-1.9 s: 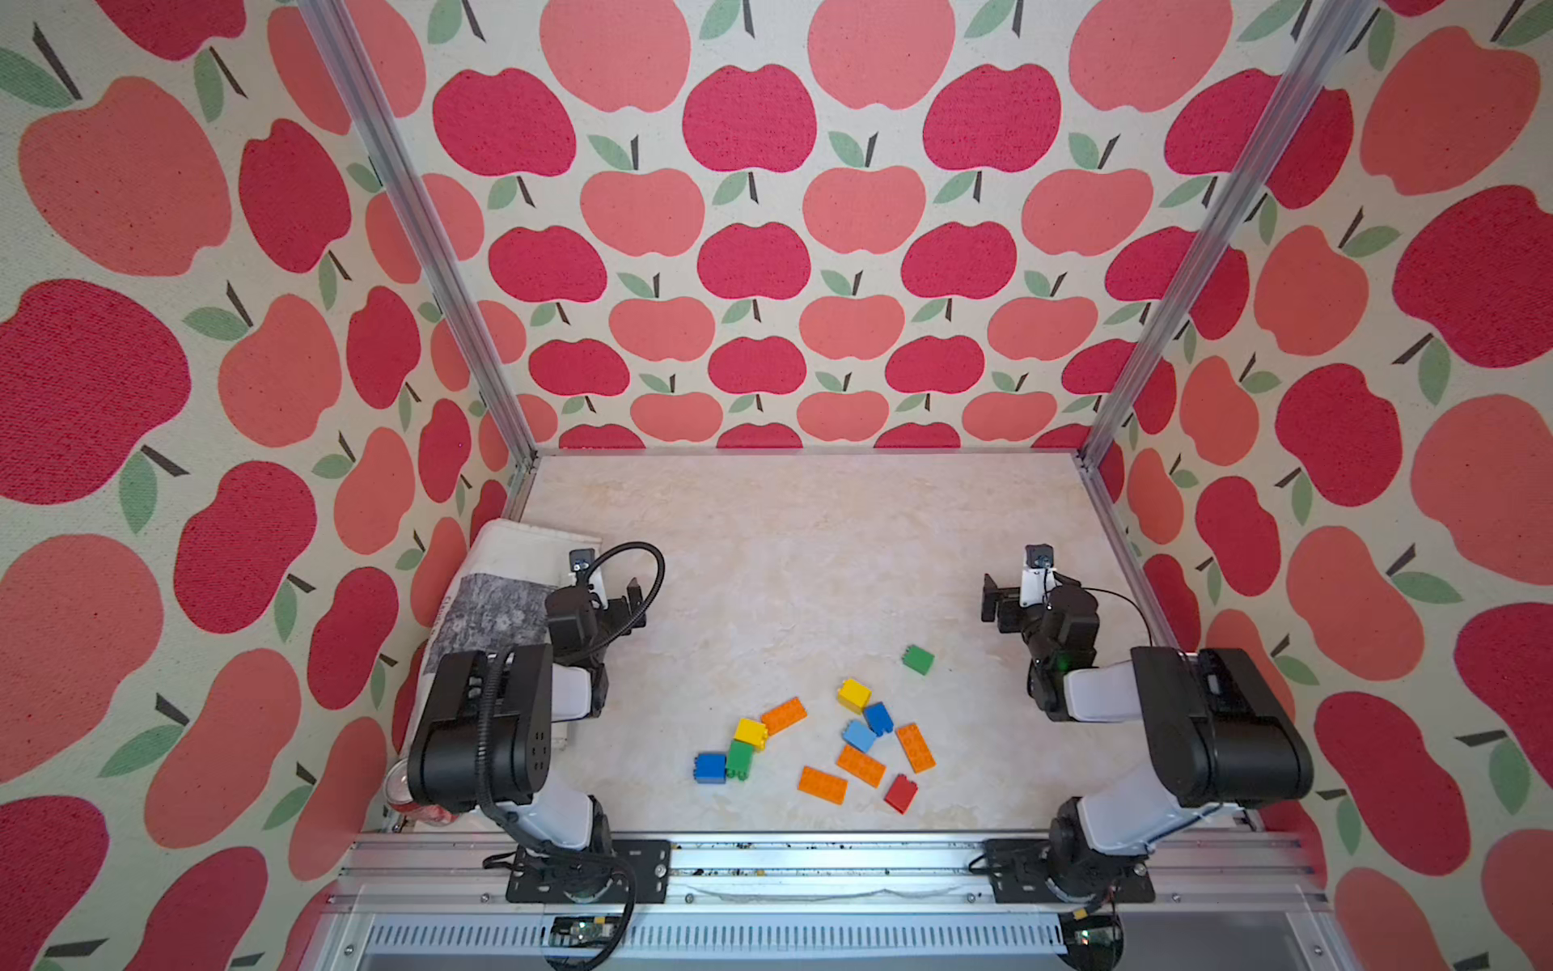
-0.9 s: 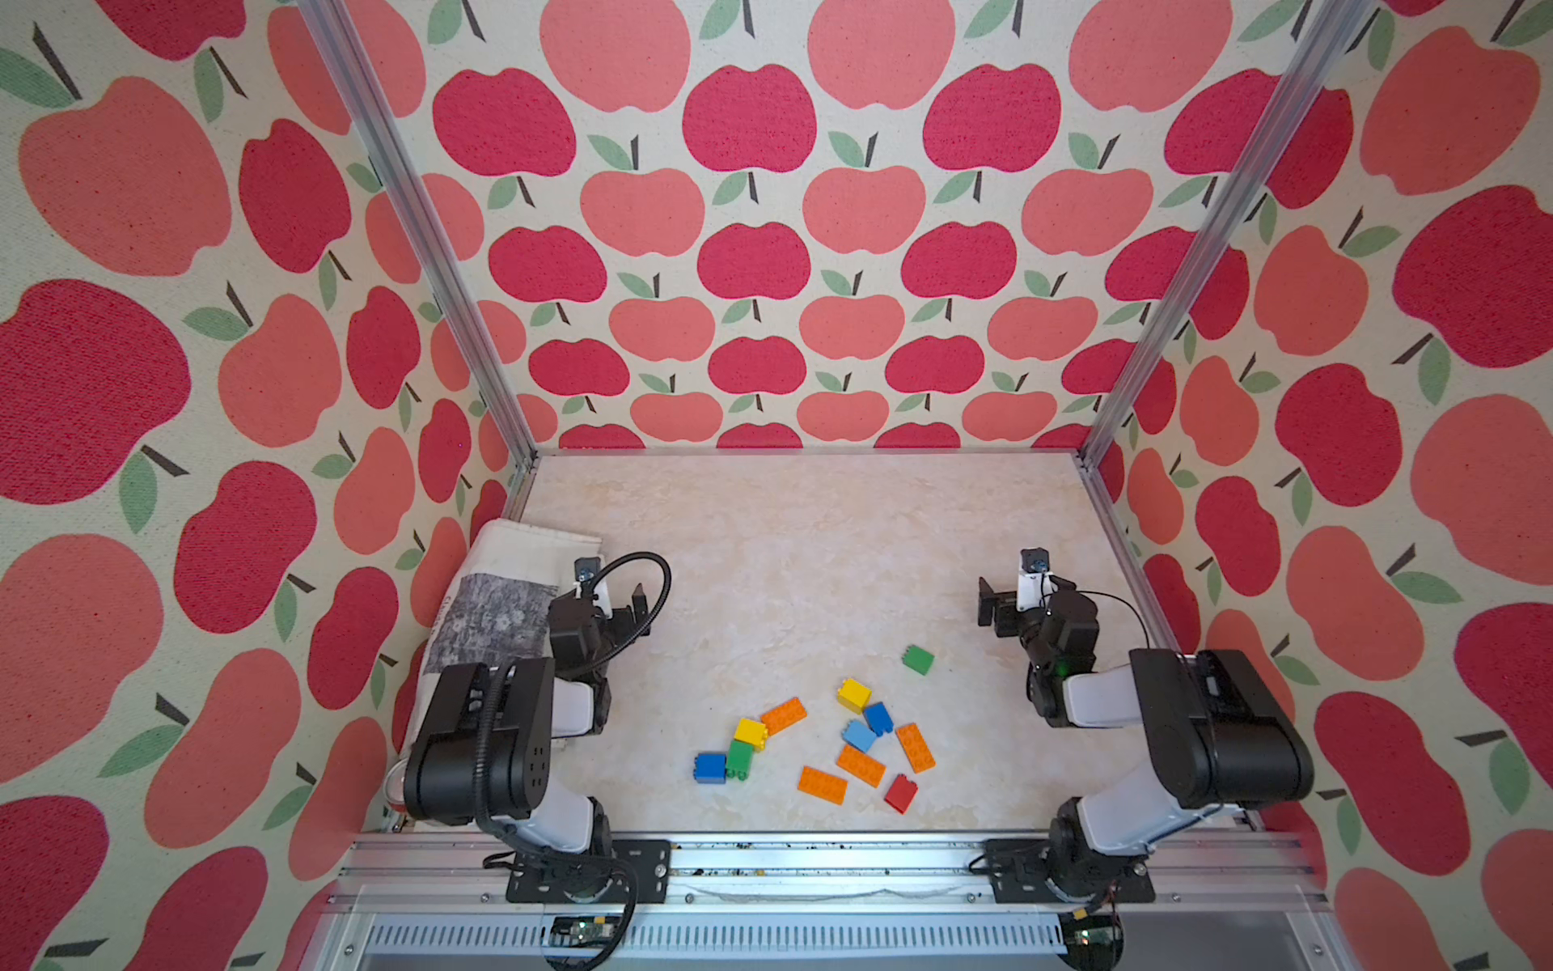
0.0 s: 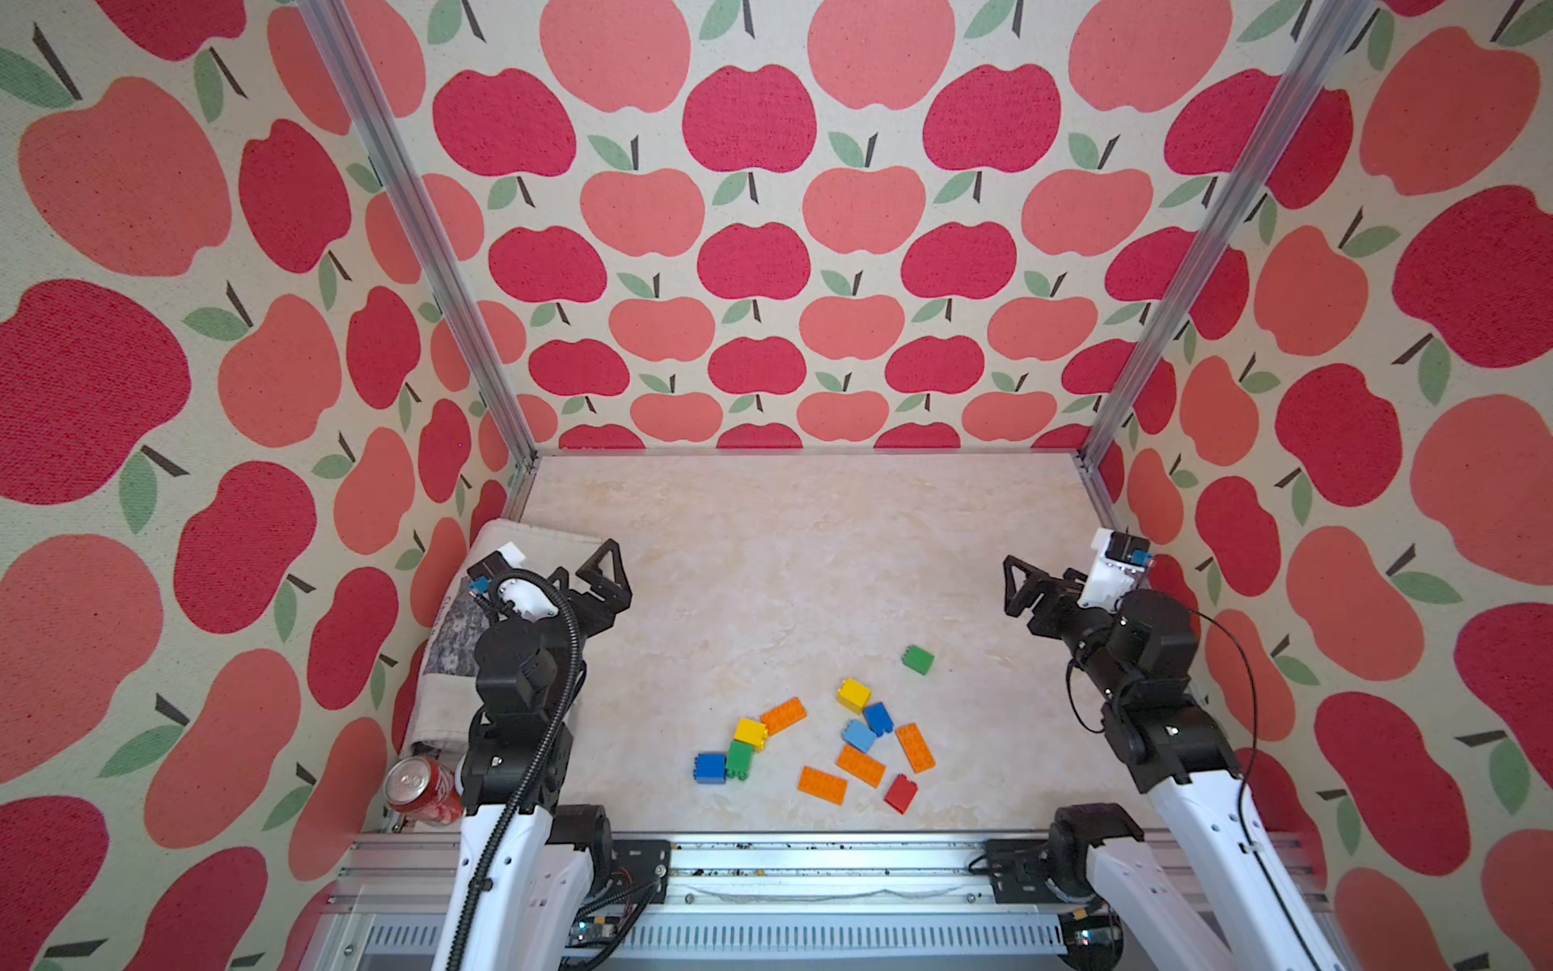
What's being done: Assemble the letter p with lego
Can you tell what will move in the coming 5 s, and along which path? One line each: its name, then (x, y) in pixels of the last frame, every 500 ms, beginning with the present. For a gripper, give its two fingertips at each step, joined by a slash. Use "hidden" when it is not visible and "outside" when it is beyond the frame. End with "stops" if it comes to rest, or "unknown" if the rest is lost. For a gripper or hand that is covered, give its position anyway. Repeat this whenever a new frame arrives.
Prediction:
long orange lego brick: (915, 748) (915, 748) (915, 748) (915, 748) (915, 748) hidden hidden (815, 631) hidden (808, 636) (806, 634)
robot's left gripper: (568, 571)/(615, 544) (665, 671)/(716, 656) (670, 680)/(727, 671) (661, 684)/(716, 672) (657, 685)/(712, 673) (627, 676)/(685, 664) (629, 679)/(686, 667) (649, 680)/(701, 662) (642, 663)/(694, 636) (654, 657)/(704, 628) (659, 648)/(709, 620)
robot's right gripper: (1005, 561)/(1061, 575) (915, 690)/(965, 692) (904, 735)/(949, 731) (904, 748)/(943, 744) (902, 753)/(926, 749) (902, 731)/(921, 727) (853, 657)/(868, 647) (808, 637)/(818, 624) (807, 653)/(824, 624) (830, 652)/(851, 621) (818, 659)/(843, 625)

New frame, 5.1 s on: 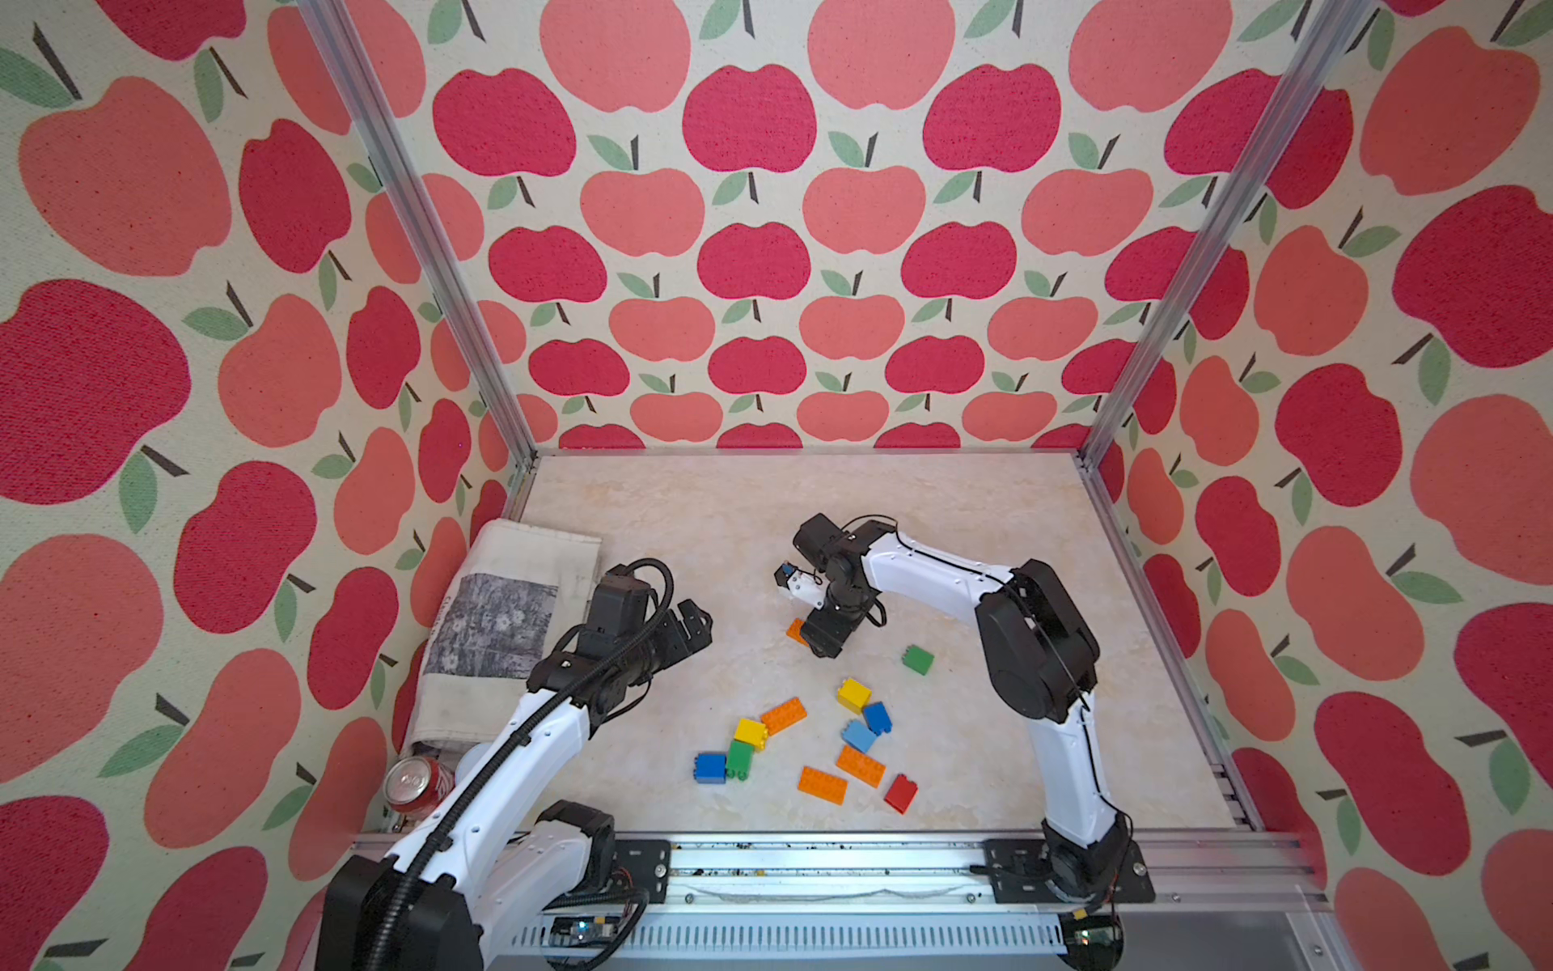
green lego brick: (917, 658) (917, 658) (917, 658) (917, 658) (917, 658) hidden hidden hidden (851, 632) (820, 637) (806, 638)
robot's left gripper: (660, 647)/(710, 619) (669, 662)/(719, 634) (671, 653)/(723, 633) (668, 650)/(719, 634) (668, 655)/(719, 638) (670, 651)/(720, 633) (683, 645)/(730, 626) (712, 621)/(755, 604) (739, 614)/(774, 602) (770, 615)/(791, 606) (781, 625)/(799, 618)
robot's right gripper: (818, 653)/(842, 620) (823, 639)/(848, 609) (855, 648)/(885, 623) (900, 668)/(937, 646) (909, 674)/(941, 655) (913, 668)/(936, 655) (907, 662)/(923, 654) (879, 639)/(894, 629) (847, 648)/(860, 635) (813, 652)/(824, 636) (796, 649)/(807, 633)

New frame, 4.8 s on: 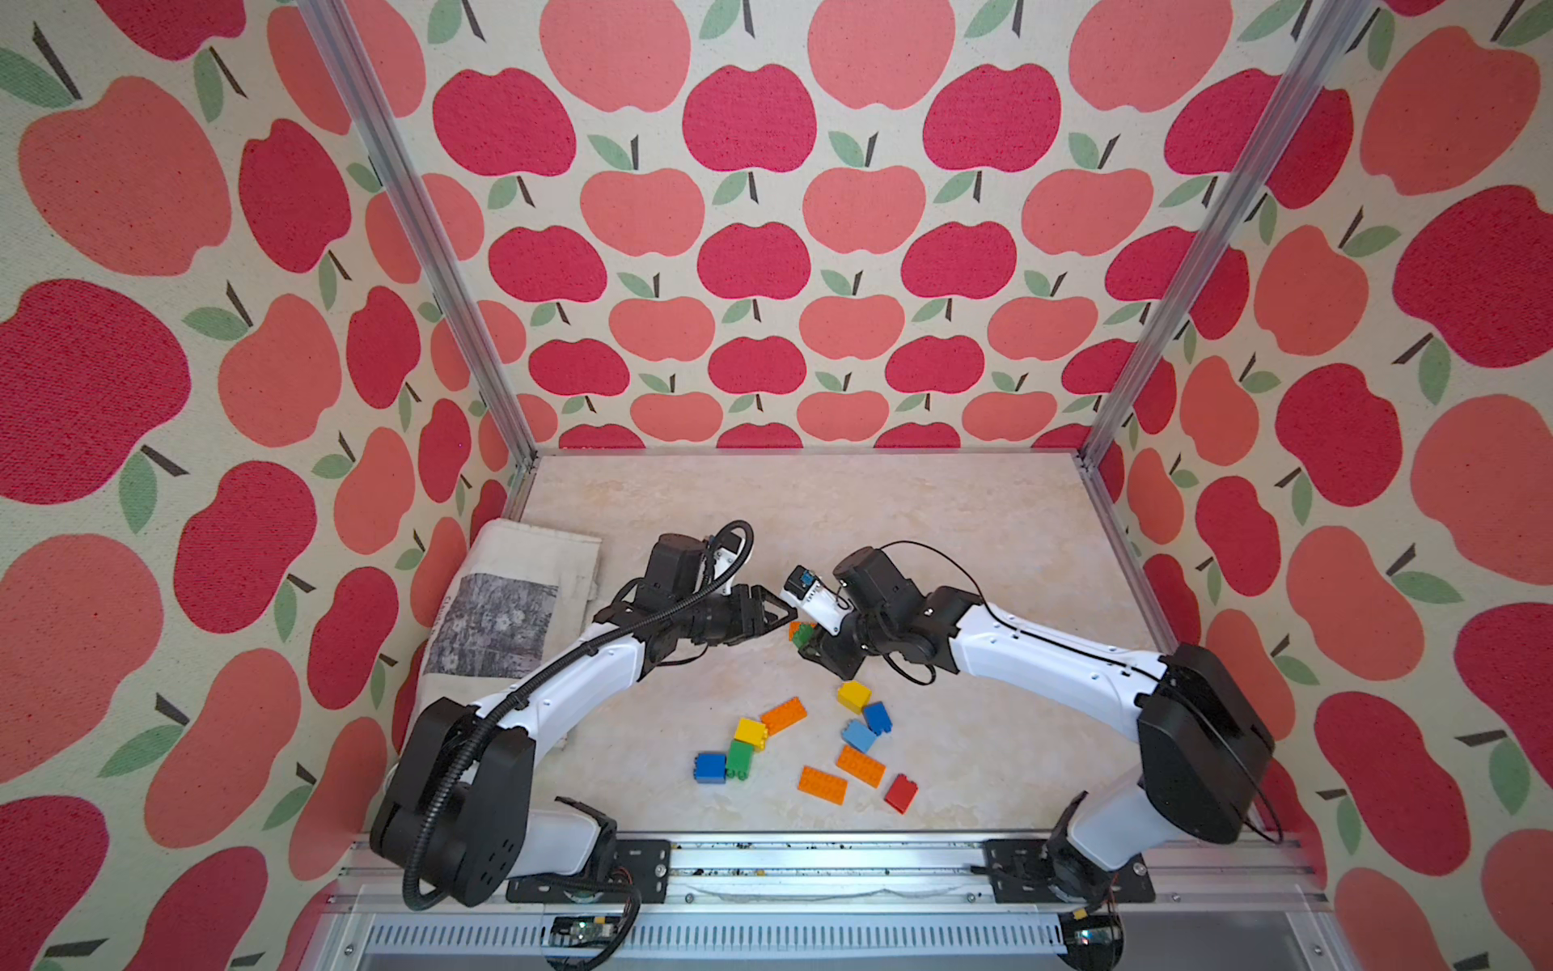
green lego brick: (808, 638) (803, 637) (798, 636) (785, 615) hidden hidden hidden hidden hidden hidden hidden
robot's right gripper: (801, 652)/(812, 636) (789, 646)/(800, 629) (788, 644)/(800, 628) (815, 635)/(841, 606) (893, 629)/(935, 612) (903, 624)/(947, 609) (901, 625)/(945, 610) (899, 628)/(943, 612) stops

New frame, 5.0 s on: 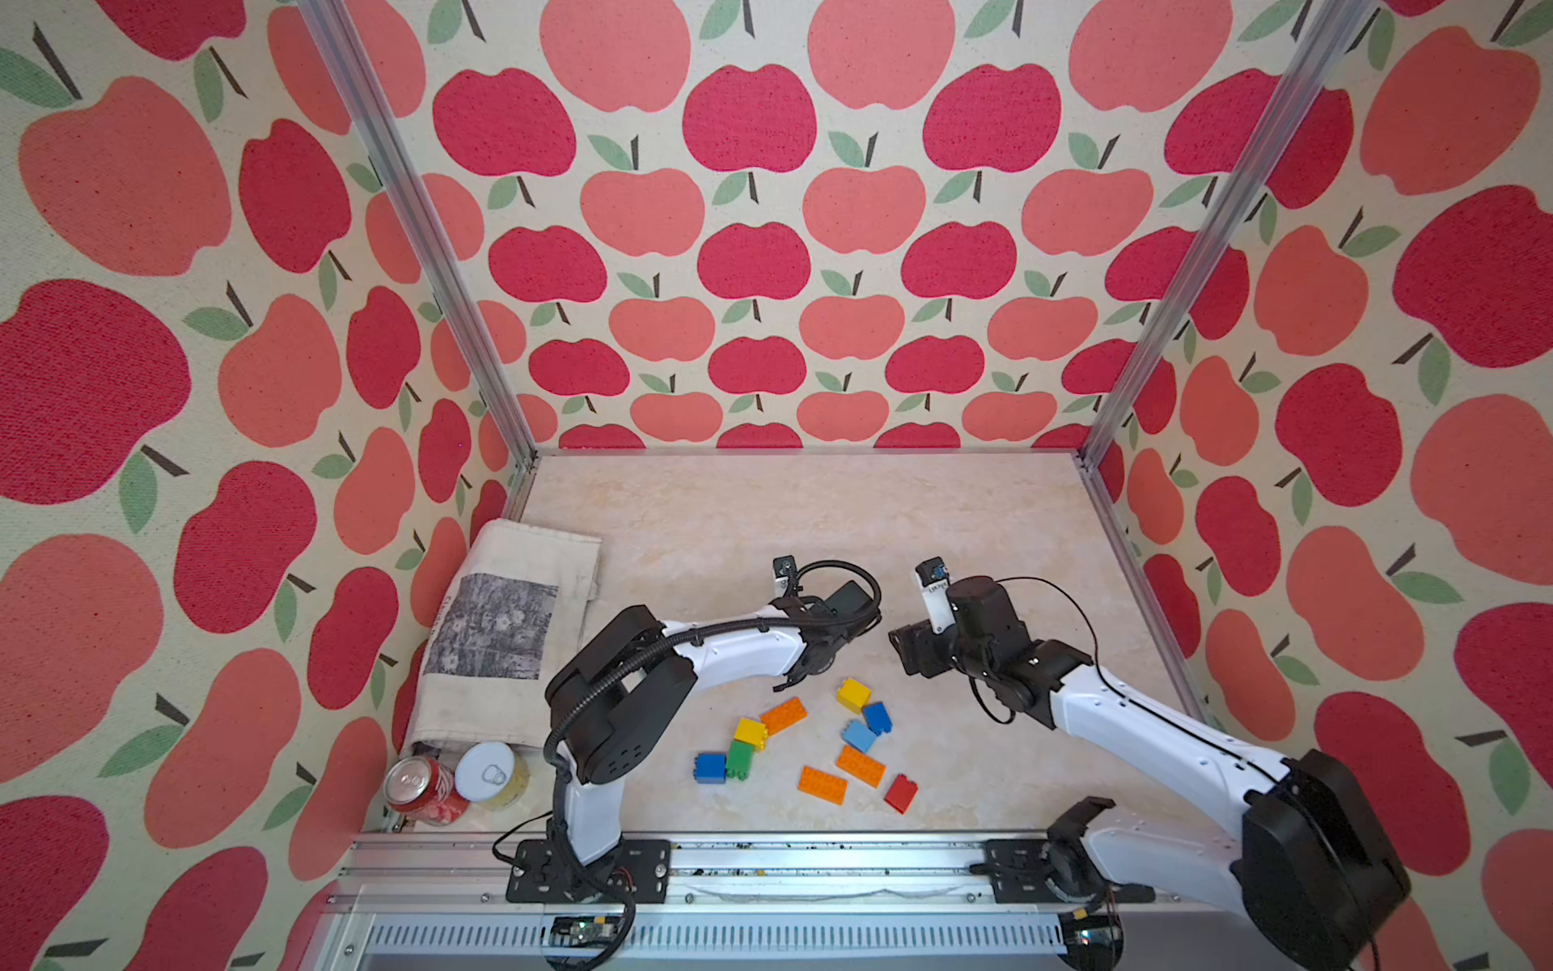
robot's right gripper: (891, 636)/(933, 620) (891, 636)/(934, 619) (891, 635)/(934, 618) (890, 636)/(933, 619) (890, 636)/(933, 619) (890, 636)/(933, 619) (890, 636)/(933, 619) (912, 623)/(958, 613) (938, 606)/(985, 607) stops

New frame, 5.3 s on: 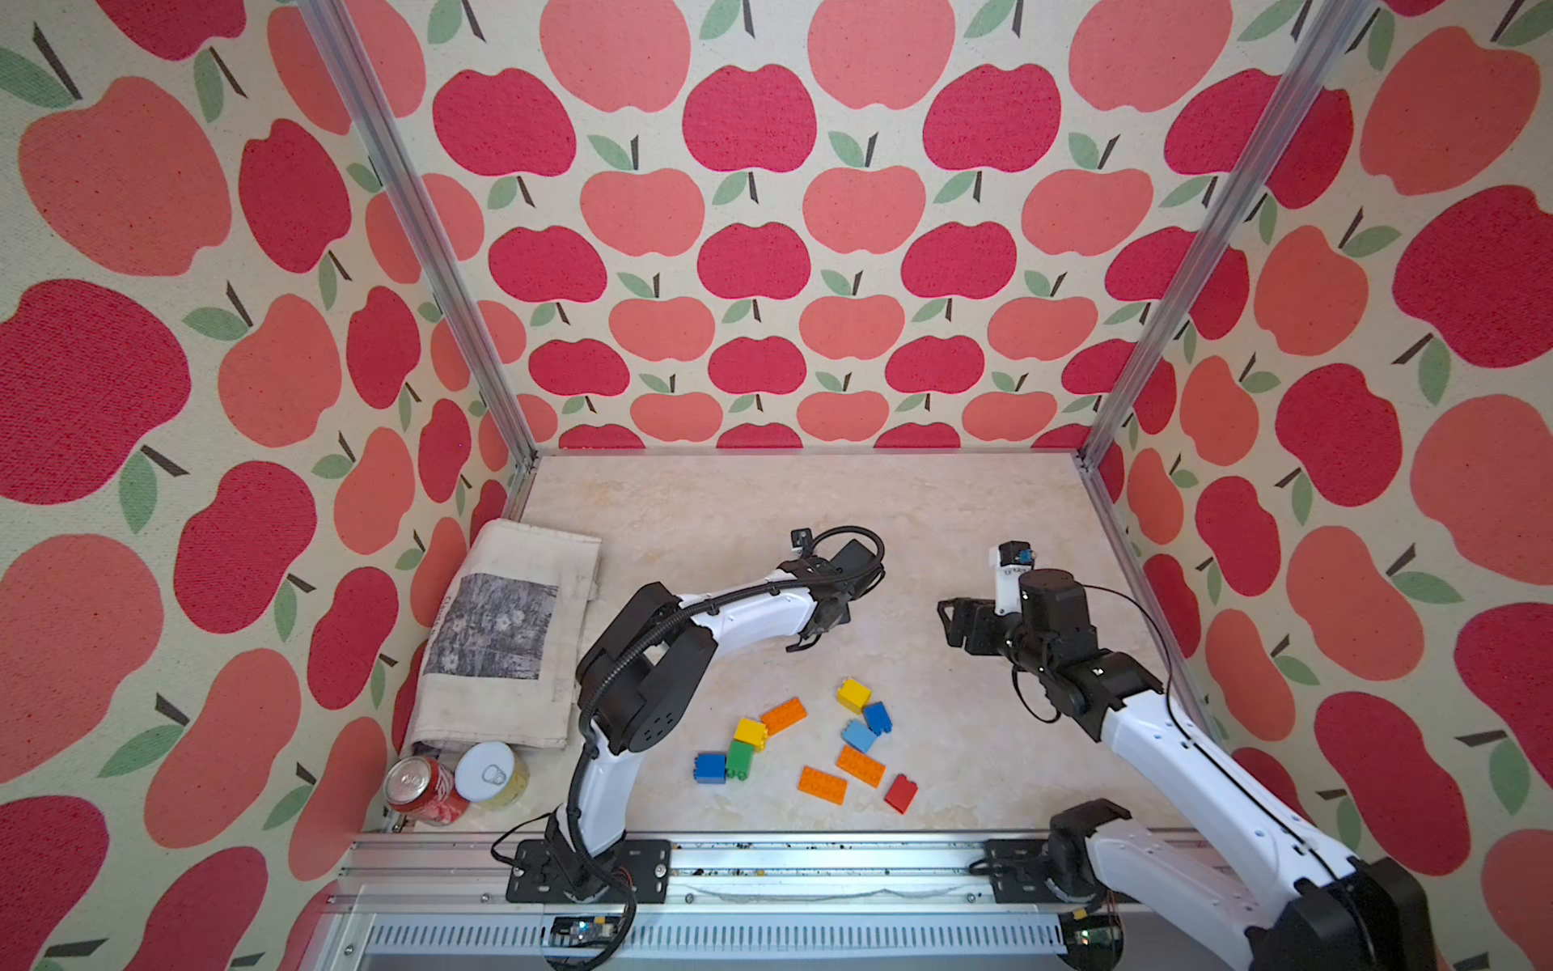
robot's right gripper: (940, 606)/(986, 608) (942, 611)/(987, 614) (940, 616)/(985, 619) (937, 621)/(982, 624) (933, 625)/(977, 628) (931, 623)/(975, 626) (932, 623)/(976, 626) (933, 622)/(977, 625) (935, 622)/(979, 625) (937, 621)/(981, 624) (929, 639)/(970, 641)

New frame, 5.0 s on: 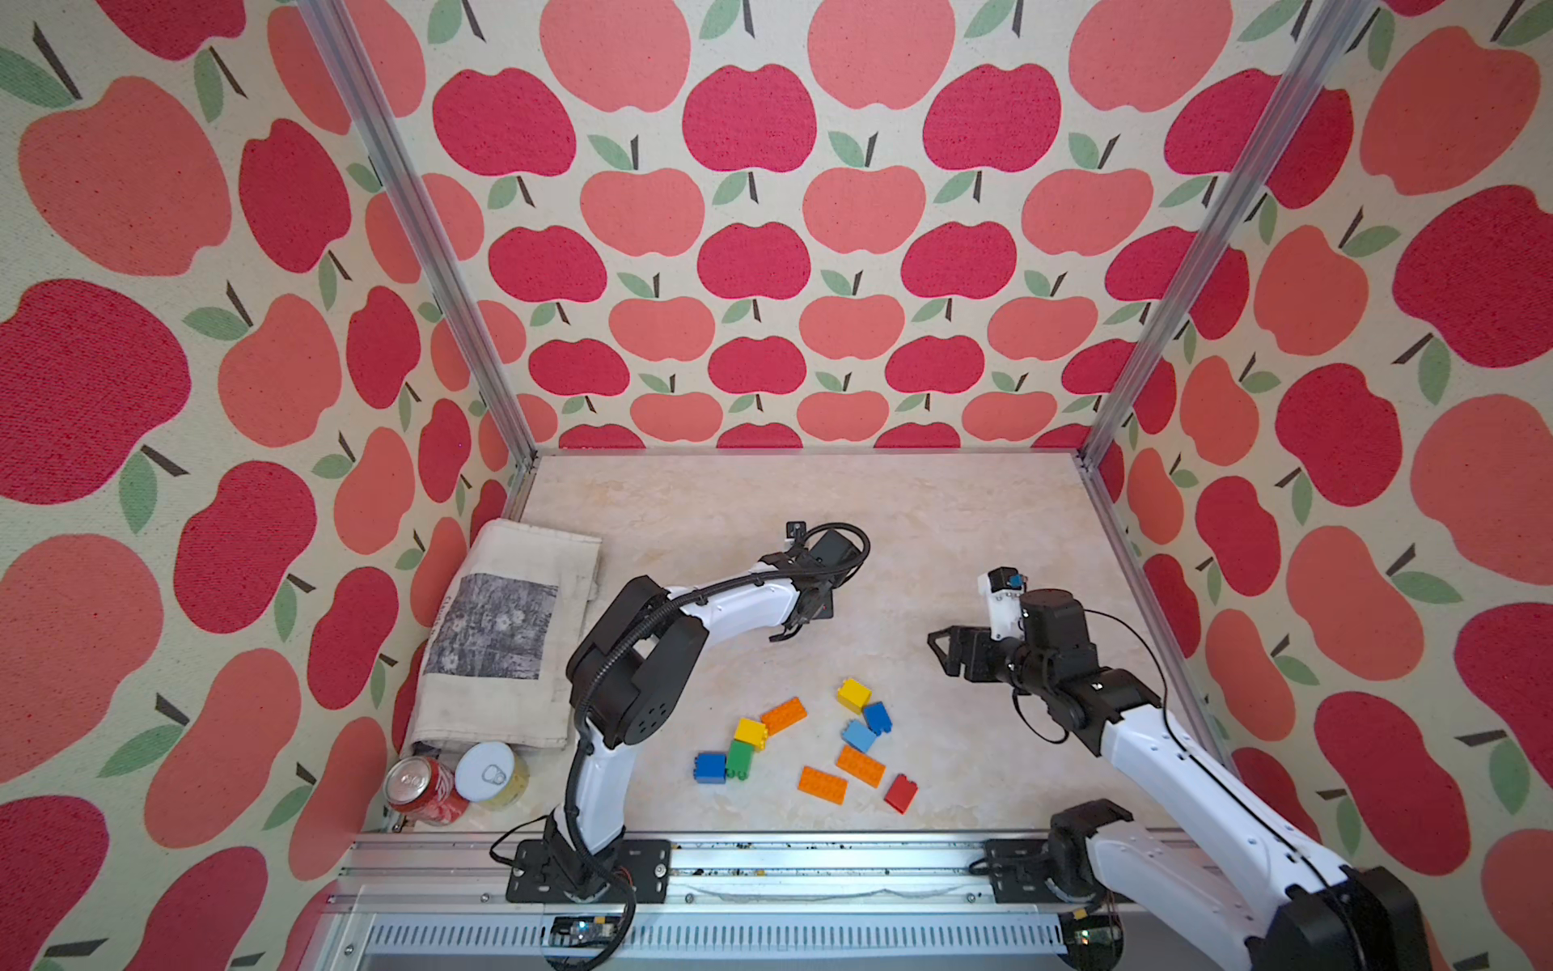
dark blue lego brick: (876, 719) (876, 719) (876, 719) hidden hidden hidden (858, 643) (837, 625) (826, 623) (805, 595) (813, 586)
robot's left gripper: (792, 600)/(801, 600) (780, 619)/(804, 619) (760, 615)/(796, 612) (748, 610)/(784, 606) (755, 617)/(791, 613) (769, 629)/(804, 628) (805, 623)/(827, 626) (816, 624)/(828, 626) (819, 627)/(823, 628) (792, 598)/(797, 597) (805, 589)/(808, 589)
robot's right gripper: (929, 639)/(970, 641) (897, 695)/(934, 690) (883, 729)/(914, 721) (869, 725)/(896, 716) (873, 721)/(895, 712) (876, 690)/(895, 680) (843, 644)/(858, 629) (823, 635)/(837, 618) (819, 641)/(836, 619) (823, 613)/(850, 592) (817, 605)/(831, 594)

